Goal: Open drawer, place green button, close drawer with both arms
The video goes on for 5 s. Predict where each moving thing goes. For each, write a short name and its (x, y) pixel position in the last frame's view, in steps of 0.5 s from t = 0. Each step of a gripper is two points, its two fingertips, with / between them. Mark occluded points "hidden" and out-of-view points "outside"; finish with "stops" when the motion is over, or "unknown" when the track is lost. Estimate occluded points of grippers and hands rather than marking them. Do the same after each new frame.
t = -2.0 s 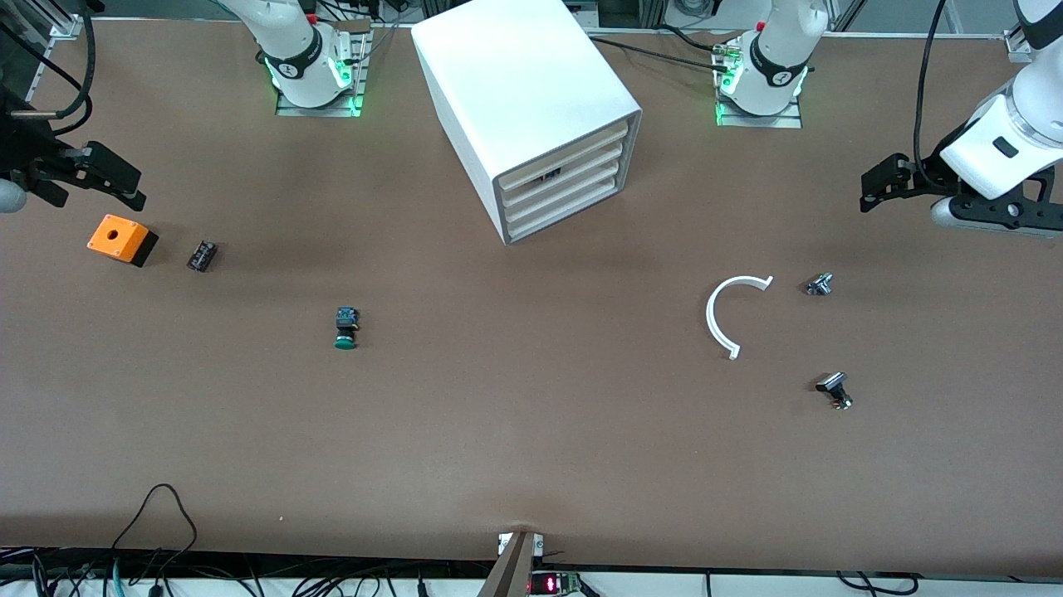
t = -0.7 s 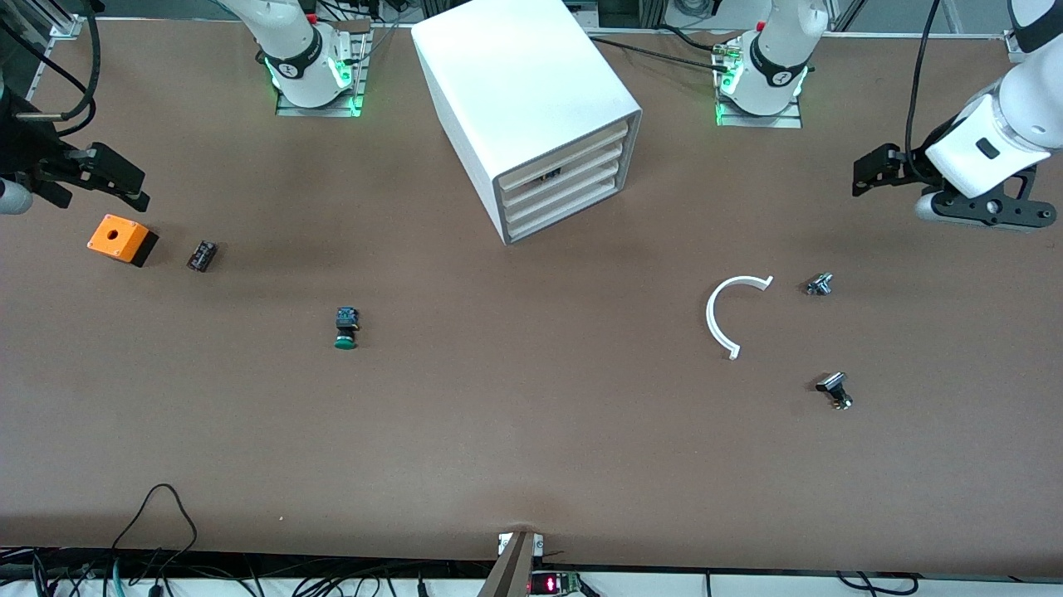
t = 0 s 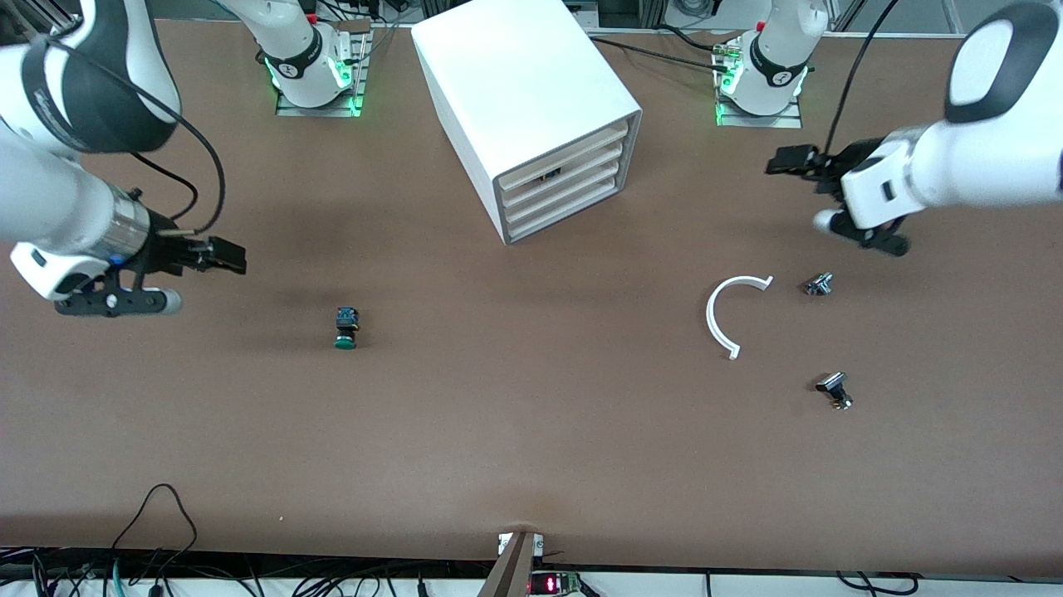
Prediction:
green push button: (345, 328) (345, 328) (345, 328) (345, 328) (345, 328) (352, 329) (356, 334) (345, 345) (380, 336) (466, 301) (542, 281)
white drawer: (543, 154) (543, 154) (543, 154) (543, 154) (543, 154) (543, 154) (552, 171) (576, 211) (586, 229) stops
robot's left gripper: (768, 168)/(814, 186) (648, 208)/(679, 232) (607, 217)/(626, 241) (584, 200)/(596, 221) (575, 188)/(582, 205) (566, 180)/(569, 191) (571, 193)/(572, 195) (604, 244)/(605, 246) (614, 264)/(616, 267) (635, 265)/(646, 285) (689, 272)/(721, 289)
robot's right gripper: (182, 269)/(240, 268) (240, 312)/(291, 311) (289, 330)/(335, 327) (321, 331)/(363, 328) (336, 328)/(359, 326) (343, 328)/(361, 327) (355, 329)/(374, 329) (341, 337)/(361, 340) (378, 326)/(399, 333) (466, 290)/(485, 300) (543, 270)/(558, 284)

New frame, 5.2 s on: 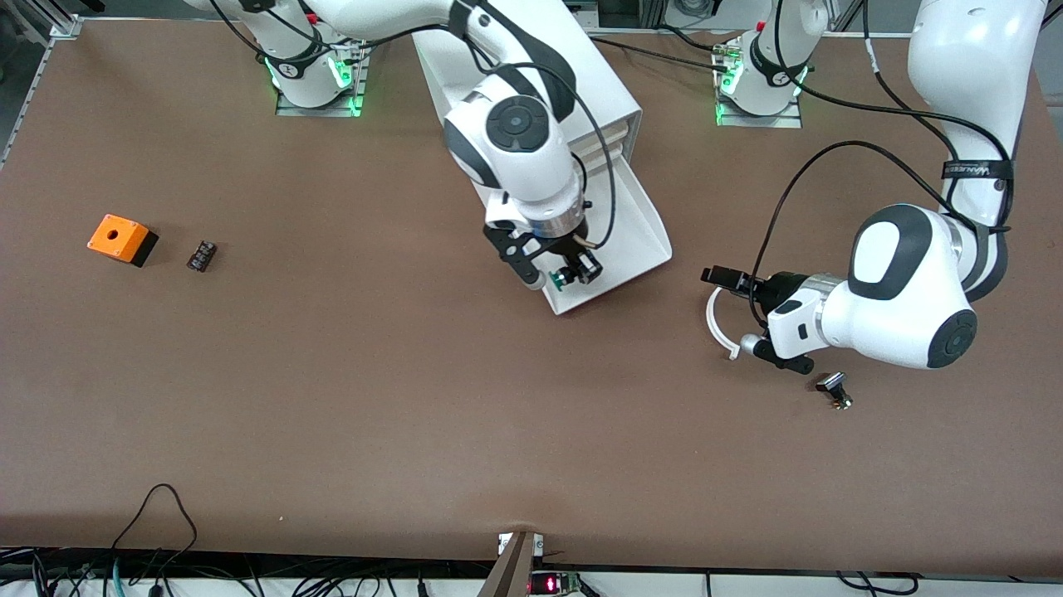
green push button: (570, 274) (590, 269) (591, 270) (591, 270) (591, 270) (591, 270) (590, 268) (576, 243) (559, 216) (553, 206) hidden
white drawer: (588, 234) (588, 234) (588, 234) (588, 234) (588, 234) (588, 234) (587, 232) (573, 206) (557, 180) (549, 165) (543, 154)
robot's left gripper: (703, 274)/(739, 290) (724, 284)/(769, 293) (741, 286)/(789, 290) (739, 309)/(787, 308) (664, 332)/(708, 321) (623, 324)/(662, 310) (595, 299)/(634, 285) (578, 270)/(617, 258) (564, 245)/(604, 235) (554, 230)/(593, 219) (544, 217)/(583, 206)
robot's right gripper: (571, 264)/(585, 280) (592, 261)/(602, 277) (589, 259)/(602, 280) (571, 268)/(593, 305) (481, 286)/(510, 328) (352, 296)/(391, 329) (233, 279)/(282, 296) (144, 253)/(202, 261) (87, 215)/(152, 217) (93, 181)/(158, 181) (101, 183)/(166, 180)

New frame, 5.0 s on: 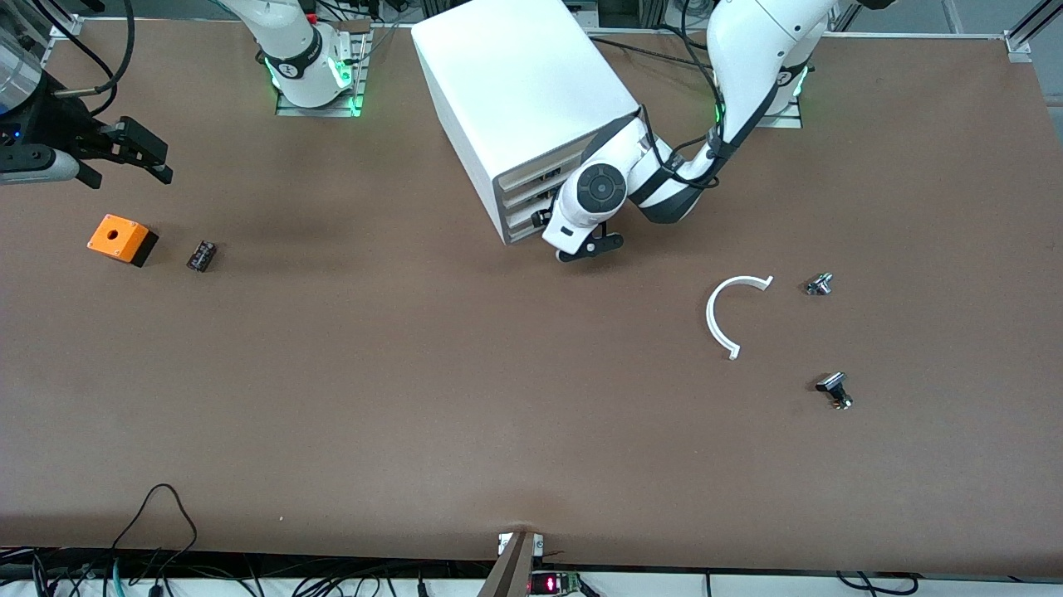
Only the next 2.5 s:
robot's left gripper: (544, 218)/(584, 207) (542, 216)/(581, 205) (583, 262)/(626, 250) (673, 283)/(727, 278) (784, 277)/(847, 284) (866, 223)/(934, 227)
robot's right gripper: (101, 183)/(166, 179) (82, 191)/(149, 191) (75, 199)/(143, 200) (64, 205)/(134, 206) stops

